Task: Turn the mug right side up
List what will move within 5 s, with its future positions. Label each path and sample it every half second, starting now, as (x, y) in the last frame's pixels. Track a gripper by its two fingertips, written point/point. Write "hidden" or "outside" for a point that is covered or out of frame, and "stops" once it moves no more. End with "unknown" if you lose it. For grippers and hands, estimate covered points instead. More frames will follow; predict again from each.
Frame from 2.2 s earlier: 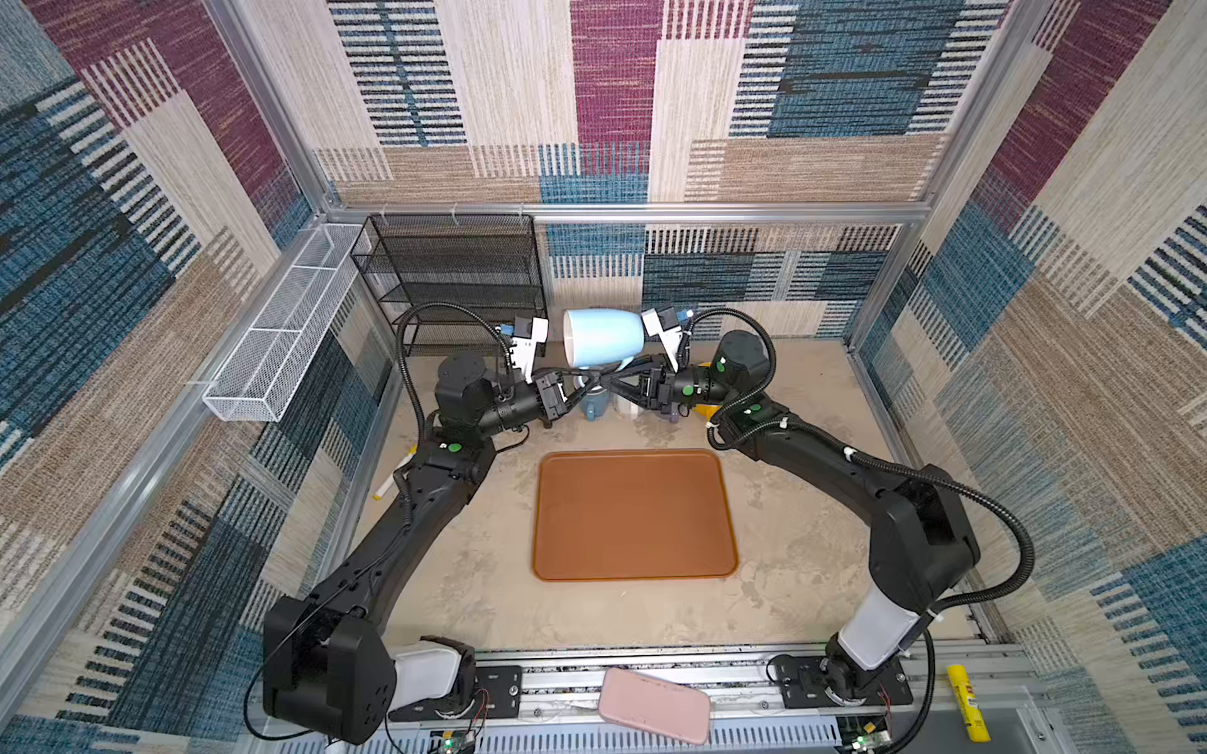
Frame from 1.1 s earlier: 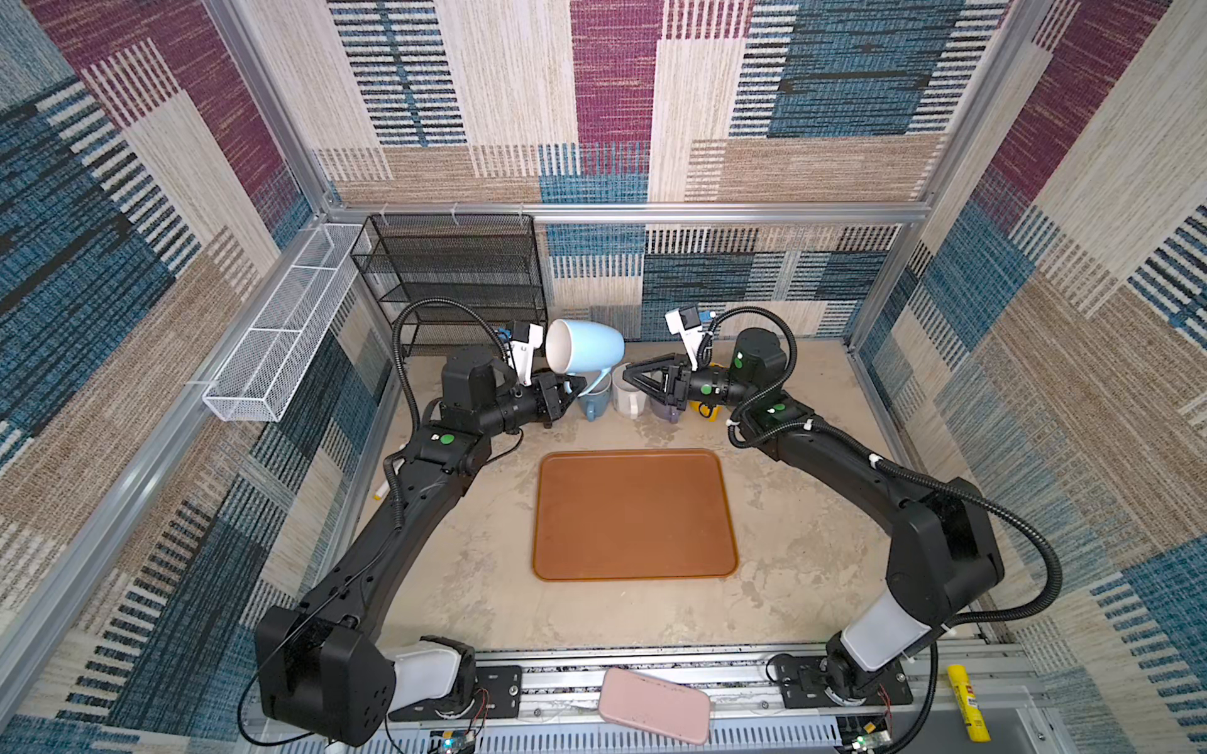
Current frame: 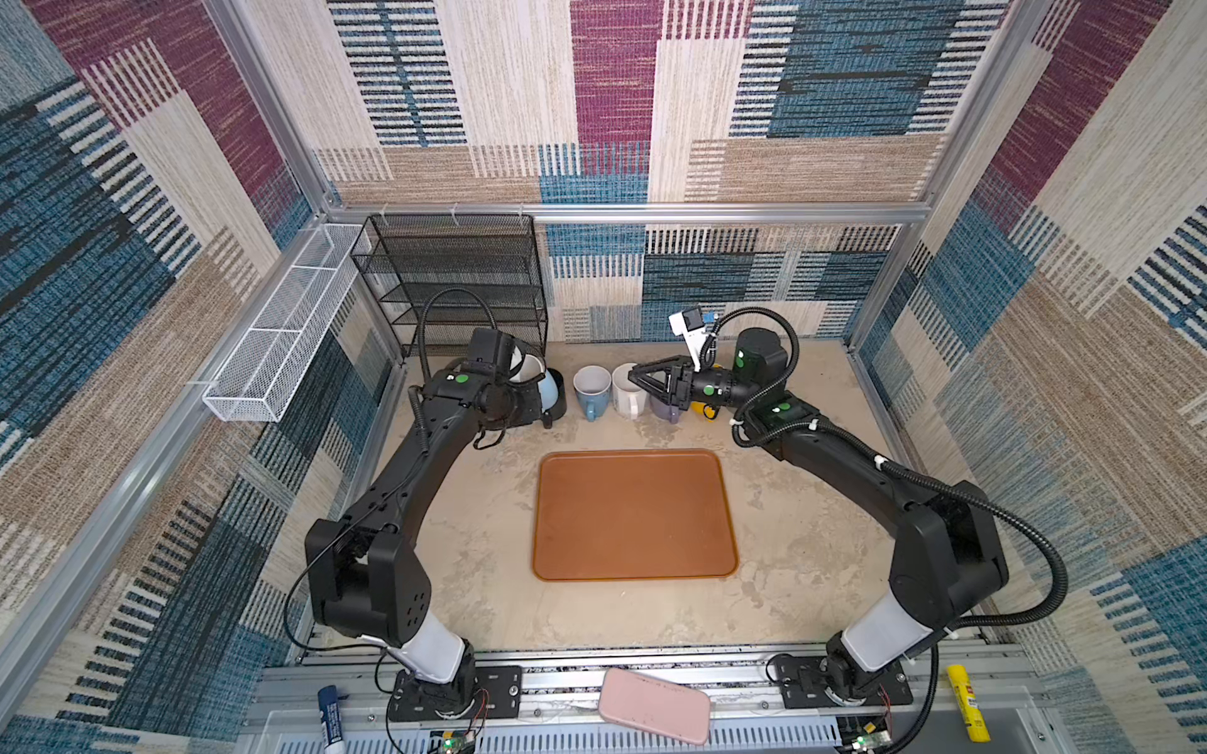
light blue mug: (532, 385) (511, 389) (500, 392) stops
robot's left gripper: (531, 411)/(534, 410) (511, 416)/(515, 416) (496, 414)/(499, 414) (497, 412)/(500, 411) (498, 411)/(501, 410) (500, 410)/(503, 410) (502, 409)/(504, 409) (500, 410)/(505, 410) (499, 411)/(505, 410) (496, 410)/(507, 408) (488, 402)/(504, 400)

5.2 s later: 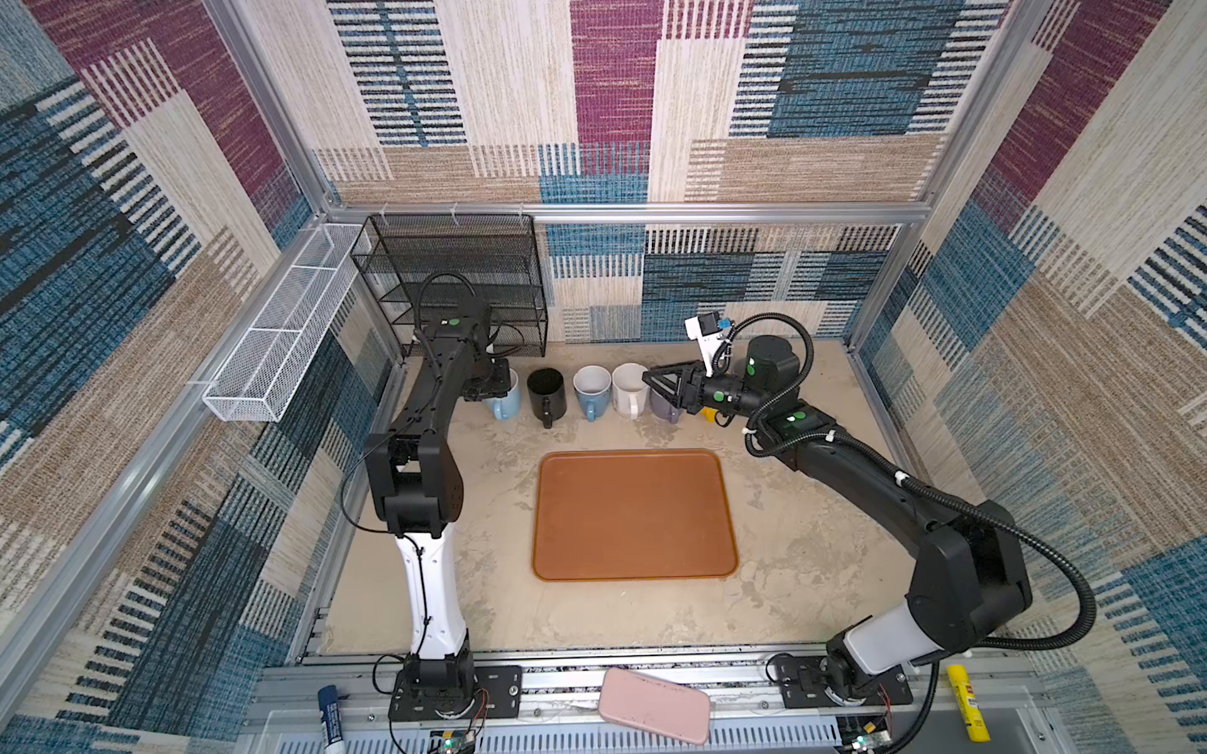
robot's left gripper: (485, 397)/(503, 395) (477, 390)/(507, 386) (467, 385)/(514, 378) (457, 385)/(507, 378) (460, 411)/(509, 406) (449, 438)/(499, 433) (426, 461)/(474, 449) (425, 465)/(470, 450) (434, 468)/(479, 455) (457, 449)/(501, 449) (467, 451)/(509, 453)
robot's right gripper: (644, 376)/(652, 372) (652, 365)/(665, 360) (675, 348)/(709, 342) (747, 346)/(799, 345) (785, 361)/(836, 366) (784, 366)/(833, 369) (797, 364)/(850, 366) (801, 371)/(853, 373) (797, 377)/(847, 380) (795, 402)/(843, 404) (792, 430)/(839, 433)

